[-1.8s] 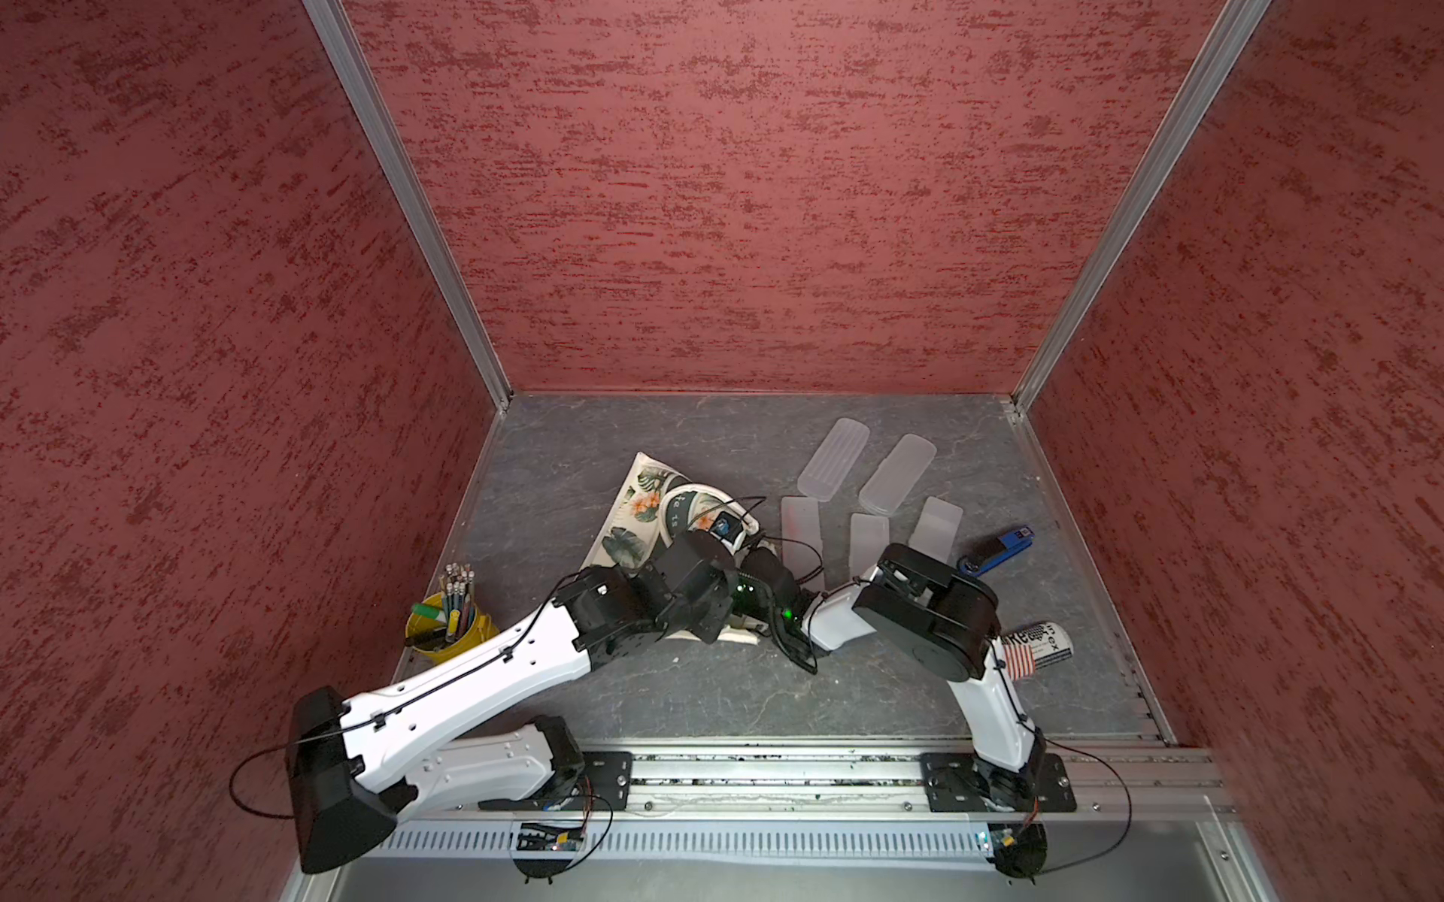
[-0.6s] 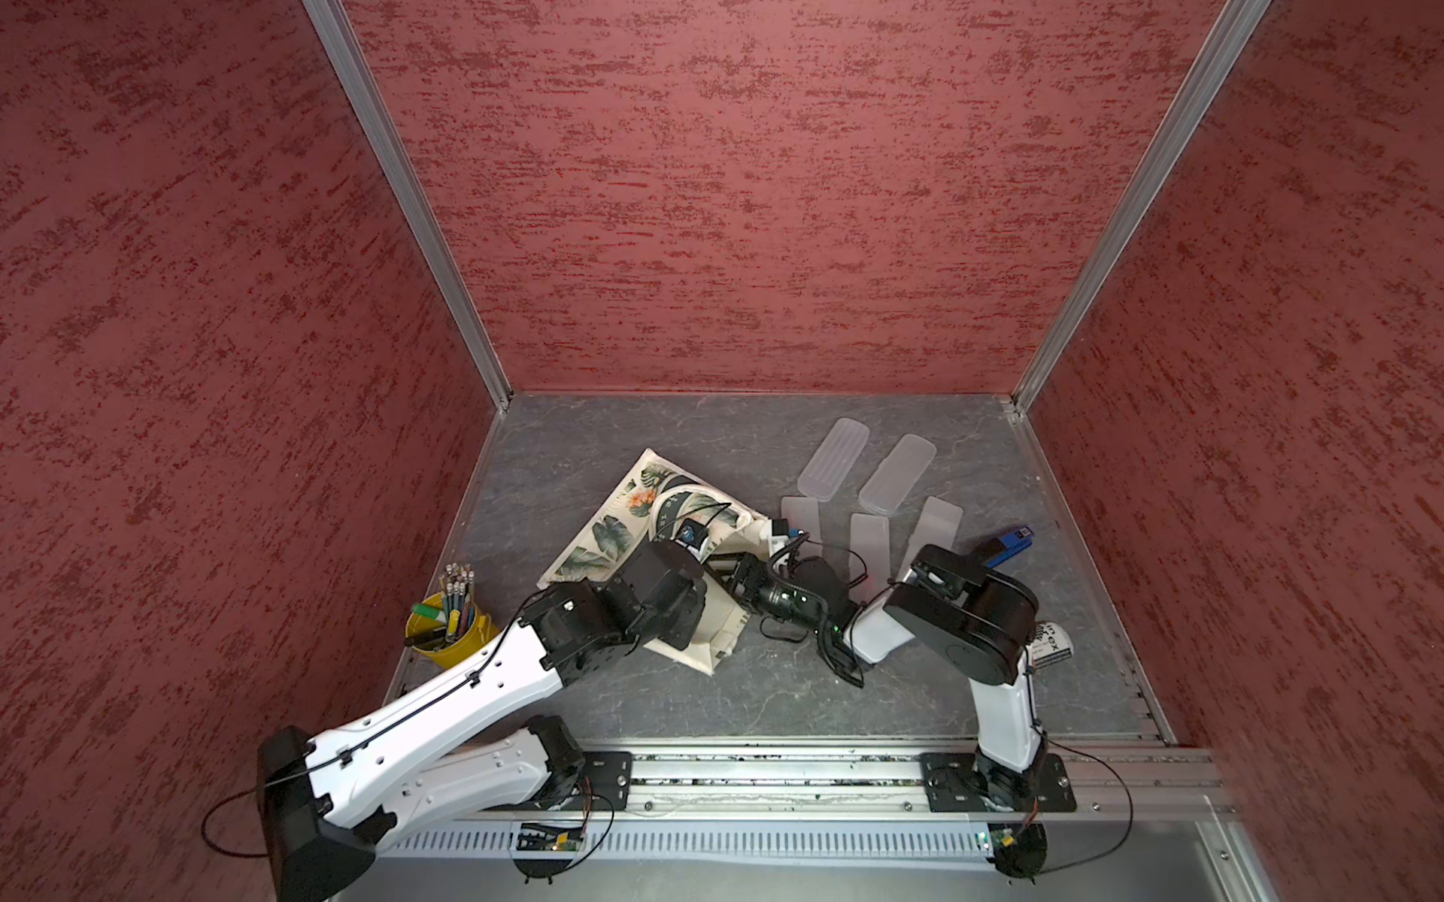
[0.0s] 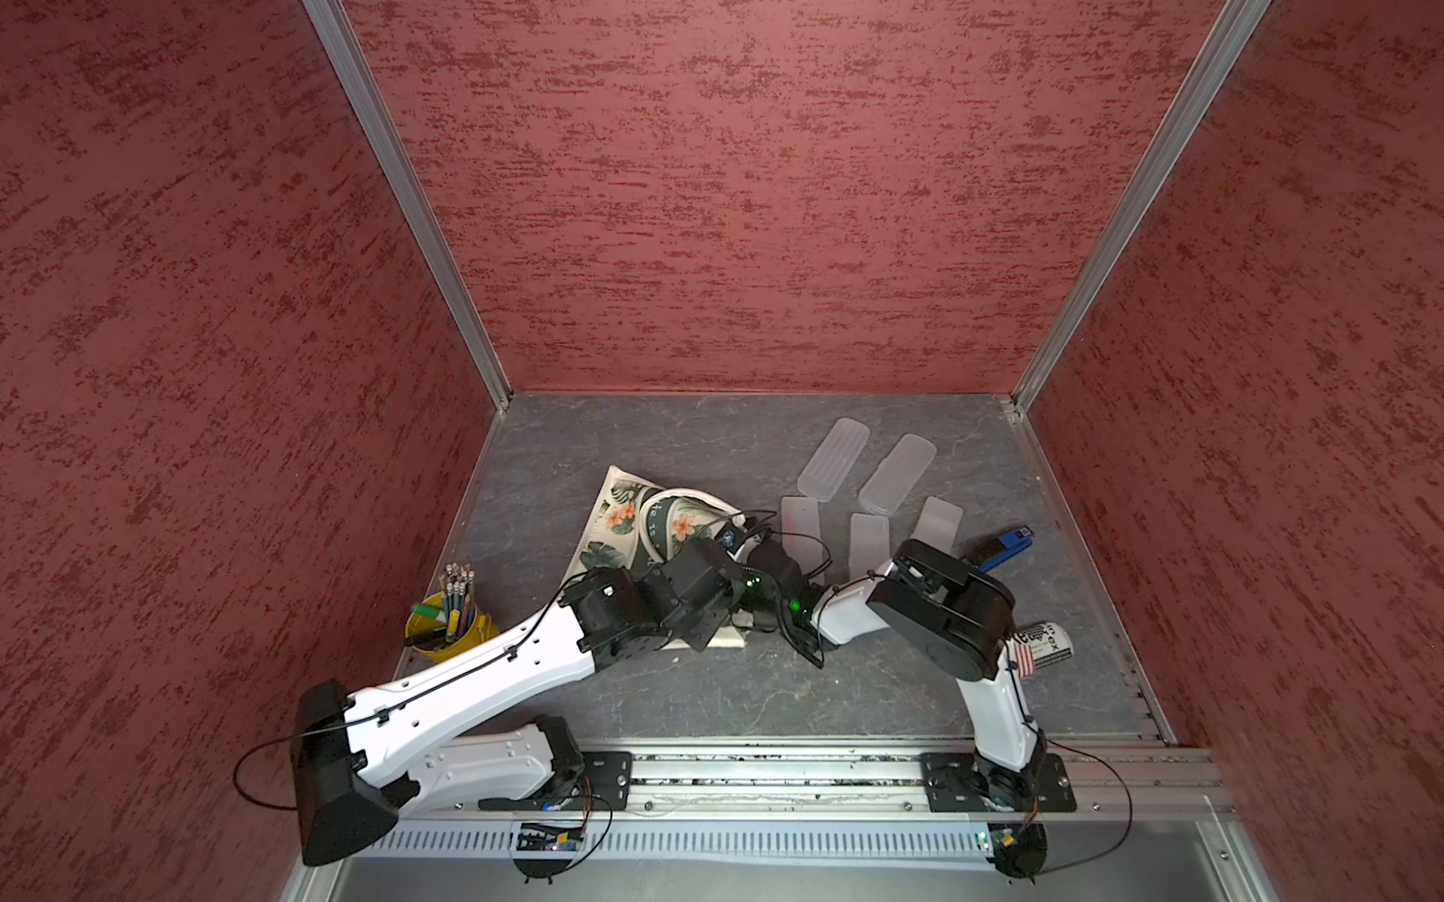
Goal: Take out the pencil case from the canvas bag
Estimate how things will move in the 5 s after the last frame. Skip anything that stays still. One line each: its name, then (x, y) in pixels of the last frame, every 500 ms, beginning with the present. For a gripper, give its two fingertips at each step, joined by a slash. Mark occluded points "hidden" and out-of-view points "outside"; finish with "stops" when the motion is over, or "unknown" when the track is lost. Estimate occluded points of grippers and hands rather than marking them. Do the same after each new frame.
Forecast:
floral canvas bag: (666, 557) (659, 552) (668, 537) (671, 537) (674, 538) (675, 539) (678, 540) (681, 540) (679, 529) (675, 519) (673, 516)
dark green pencil case: hidden hidden hidden hidden hidden hidden hidden hidden (742, 584) (761, 577) (784, 522)
robot's left gripper: (707, 593)/(711, 597) (691, 583)/(695, 586) (687, 572)/(691, 576) (697, 569)/(701, 573) (701, 576)/(705, 580) (709, 583)/(712, 587) (713, 588)/(716, 592) (713, 583)/(717, 586) (694, 549)/(698, 551) (681, 529)/(686, 530) (642, 515)/(647, 516)
robot's right gripper: (671, 557)/(693, 580) (687, 581)/(702, 596) (695, 598)/(708, 616) (671, 568)/(682, 589) (687, 562)/(698, 586) (682, 542)/(693, 565) (675, 548)/(680, 558) (690, 563)/(695, 568) (711, 576)/(716, 578) (744, 596)/(749, 598) (789, 522)/(795, 526)

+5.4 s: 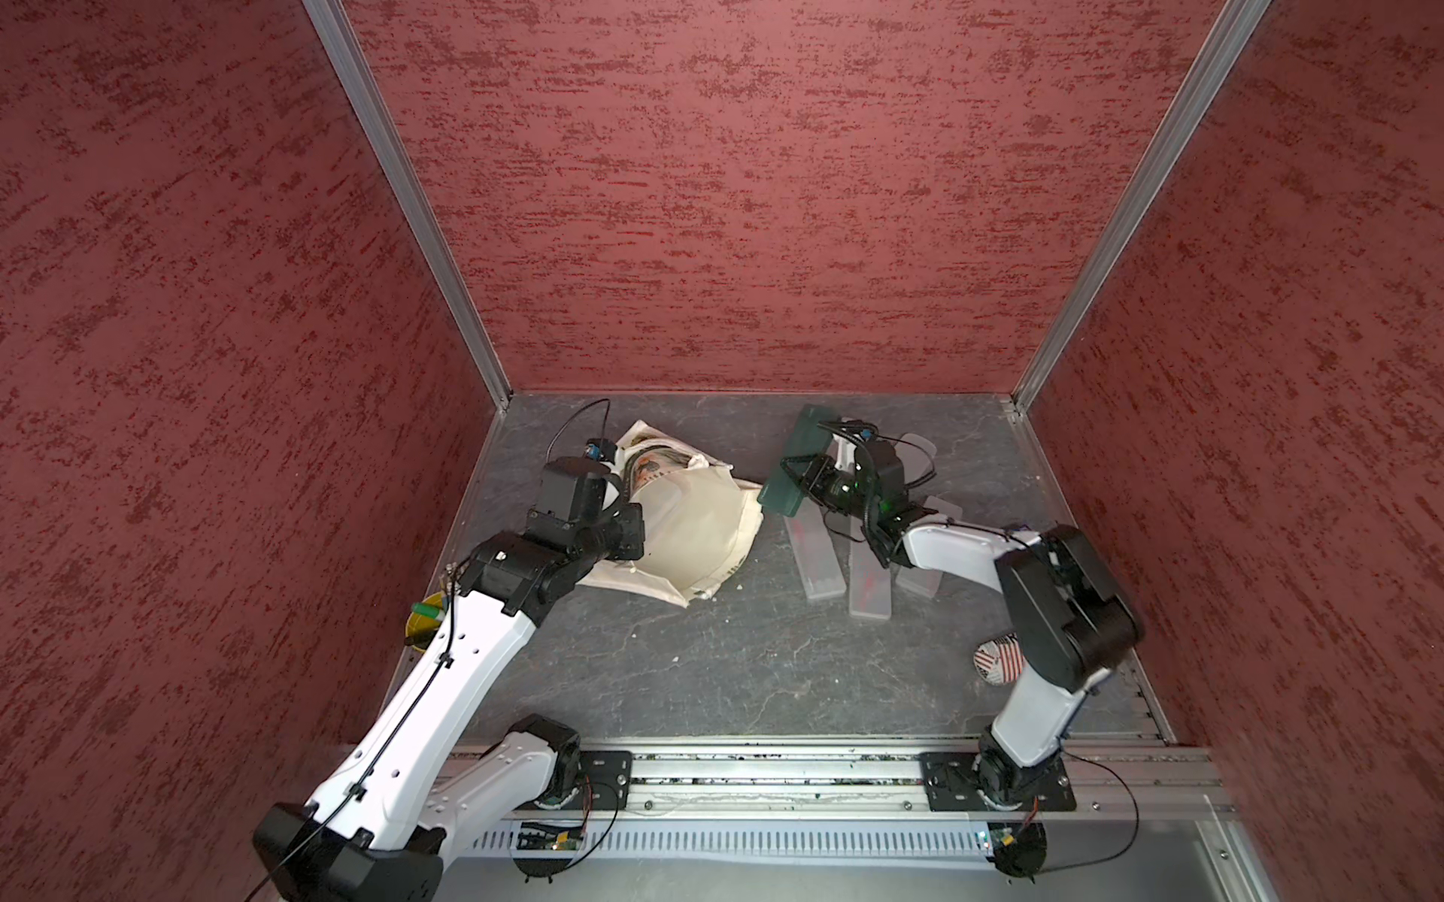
floral canvas bag: (670, 516) (661, 516) (665, 517) (671, 519) (672, 519) (677, 519) (681, 527) (686, 534) (693, 541) (704, 550) (717, 561)
dark green pencil case: (799, 460) (792, 442) (789, 432) (785, 433) stops
robot's left gripper: (632, 516)/(637, 516) (625, 516)/(630, 516) (631, 517)/(636, 517) (637, 517)/(641, 517) (638, 519)/(643, 519) (641, 521)/(645, 521) (644, 534)/(648, 534) (647, 542)/(651, 543) (656, 547)/(661, 548) (668, 554)/(672, 555) (680, 571)/(684, 573)
robot's right gripper: (784, 461)/(790, 467) (784, 438)/(790, 445) (779, 425)/(784, 432) (777, 423)/(787, 438) (783, 430)/(801, 454) (799, 415)/(821, 447) (799, 465)/(819, 485) (753, 560)/(772, 549) (707, 607)/(737, 588) (676, 623)/(710, 612) (643, 582)/(669, 591)

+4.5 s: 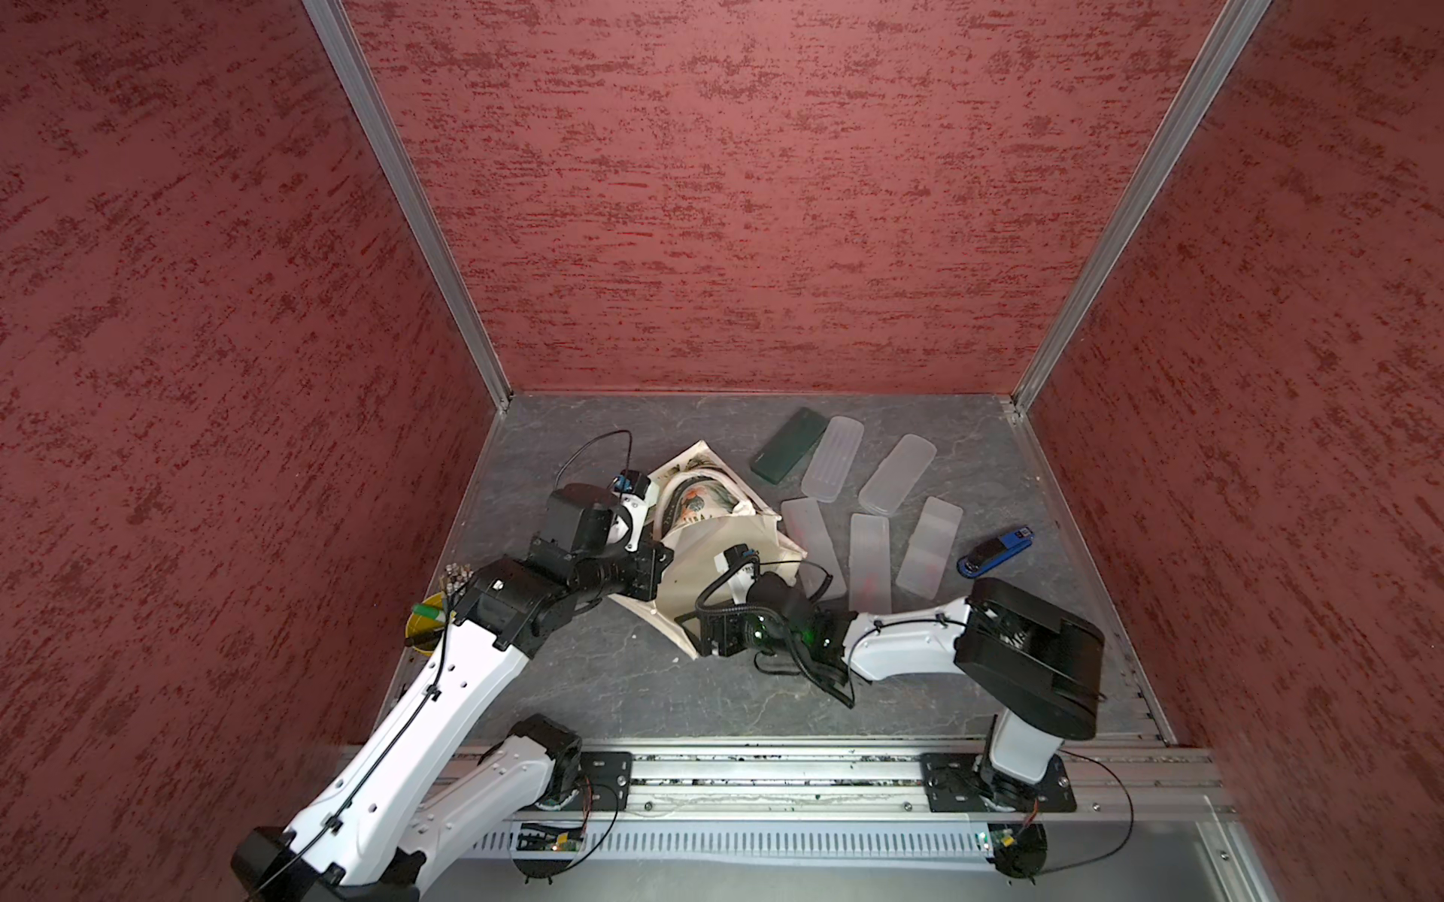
floral canvas bag: (704, 550) (717, 561) (720, 569) (717, 573) (715, 574) (715, 577) (717, 579) (719, 580) (707, 572) (693, 564) (688, 561)
robot's left gripper: (668, 554)/(672, 555) (680, 571)/(684, 573) (681, 583)/(685, 585) (681, 590)/(685, 592) (680, 593)/(685, 595) (682, 593)/(686, 595) (682, 593)/(686, 595) (683, 593)/(687, 595) (687, 594)/(691, 596) (687, 599)/(691, 602) (665, 590)/(669, 592)
robot's right gripper: (676, 623)/(710, 612) (643, 582)/(669, 591) (639, 561)/(658, 578) (673, 543)/(685, 565) (682, 541)/(691, 562) (682, 542)/(692, 562) (682, 542)/(693, 561) (691, 546)/(703, 566) (675, 537)/(687, 557) (643, 530)/(653, 547) (673, 546)/(677, 553)

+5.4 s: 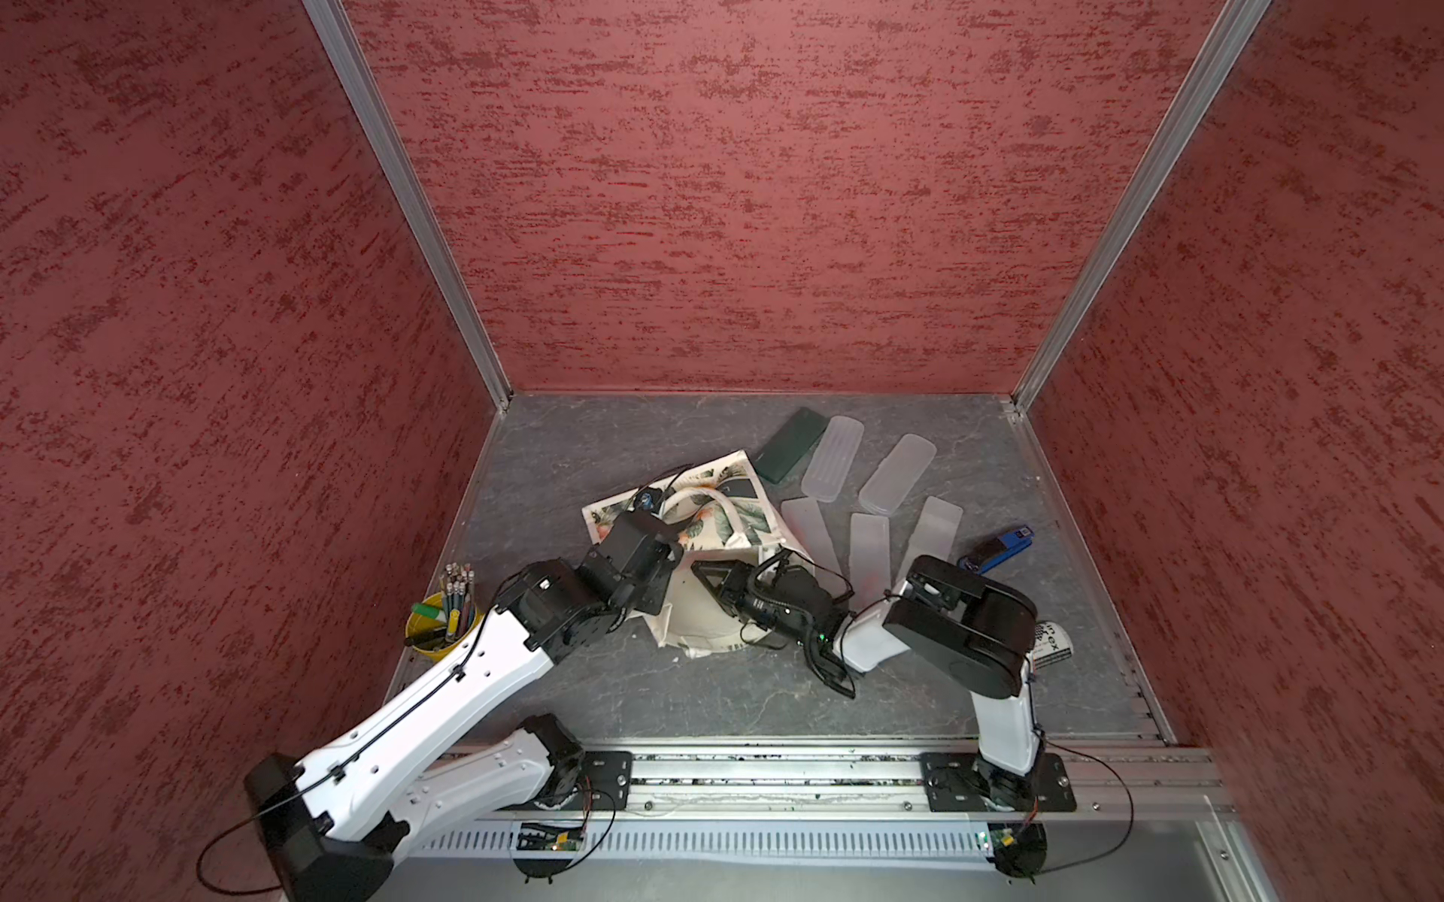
floral canvas bag: (697, 550) (694, 551) (690, 552) (689, 545) (693, 525) (693, 530) (688, 530) (692, 530) (700, 515) (696, 495) (675, 498)
robot's left gripper: (640, 561)/(647, 563) (656, 565)/(660, 567) (688, 583)/(692, 585) (618, 526)/(683, 539) (590, 501)/(652, 491) (601, 492)/(661, 485) (609, 444)/(662, 456) (634, 464)/(664, 475) (664, 469)/(665, 470) (660, 445)/(662, 446) (625, 457)/(675, 472)
robot's right gripper: (696, 562)/(701, 570) (688, 565)/(698, 580) (662, 541)/(672, 565) (666, 544)/(677, 571) (671, 549)/(681, 575) (676, 551)/(685, 577) (677, 551)/(686, 577) (678, 551)/(687, 576) (695, 552)/(704, 578) stops

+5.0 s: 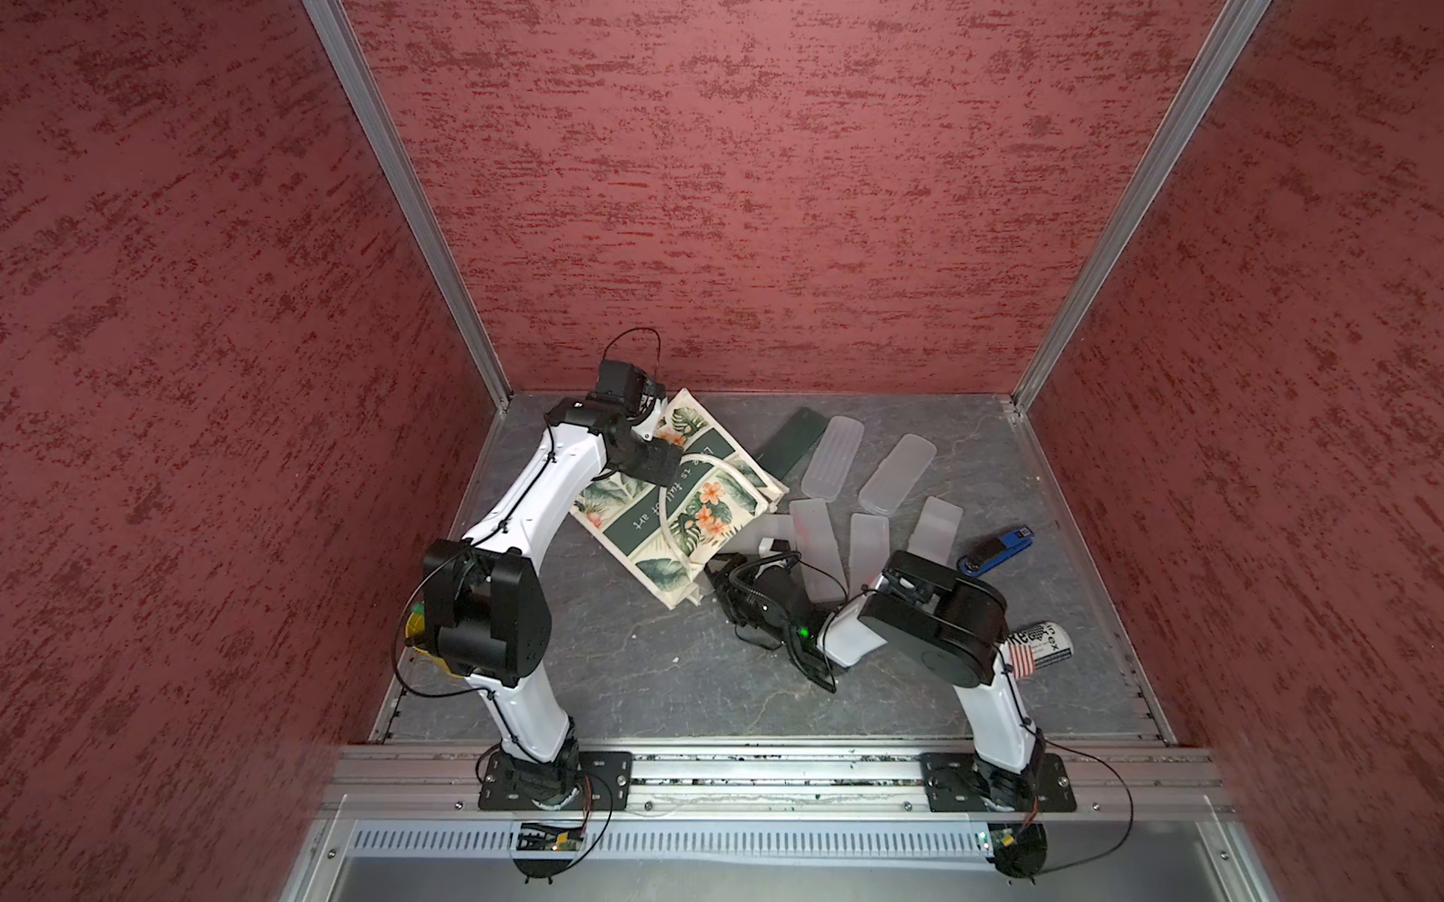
translucent plastic pencil case: (747, 543) (747, 543) (747, 543) (747, 544) (747, 546) (747, 546) (751, 544) (766, 548) (808, 580) (849, 611) (876, 626)
robot's left gripper: (625, 457)/(675, 472) (638, 447)/(697, 466) (675, 488)/(732, 507) (688, 496)/(744, 516) (694, 509)/(746, 532) (702, 523)/(720, 534) (707, 519)/(714, 523) stops
robot's right gripper: (703, 554)/(714, 578) (716, 558)/(726, 577) (747, 562)/(757, 589) (756, 534)/(758, 562) (753, 528)/(753, 551) (753, 529)/(752, 539) (747, 524)/(749, 531) (766, 527)/(771, 534) (793, 529)/(799, 534) (853, 602)/(859, 609) (879, 622)/(882, 634)

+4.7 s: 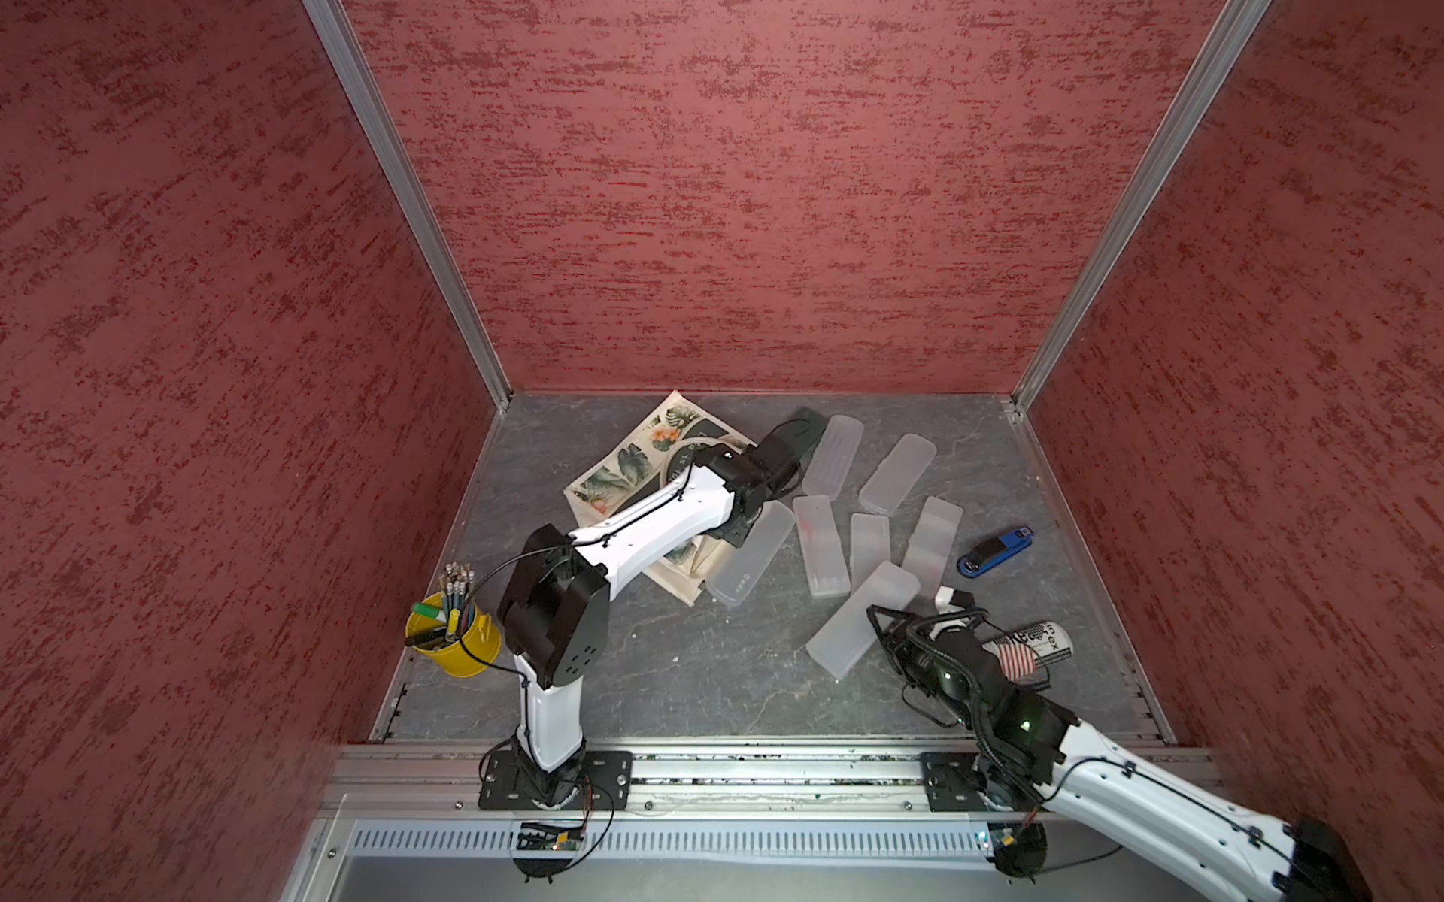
translucent plastic pencil case: (862, 620) (885, 631) (899, 650) stops
translucent plastic pencil case: (751, 552) (751, 552) (751, 552) (751, 552) (751, 555) (751, 559) (751, 562) (751, 565) (754, 571) (769, 571) (790, 567)
robot's left gripper: (706, 518)/(708, 519) (709, 519)/(710, 520) (709, 521)/(710, 522) (709, 521)/(711, 522) (709, 521)/(710, 522) (707, 522)/(708, 523) (705, 517)/(706, 517) (702, 513)/(703, 513) (692, 503)/(693, 504) (673, 494)/(675, 495) (666, 489)/(668, 490)
robot's right gripper: (868, 613)/(873, 622) (891, 623)/(895, 636) (909, 640)/(916, 662) (909, 622)/(935, 671) (854, 576)/(893, 610) (768, 559)/(804, 589) (729, 547)/(756, 576) (687, 526)/(712, 555) (695, 537)/(721, 565) (713, 546)/(743, 572) (737, 561)/(766, 586)

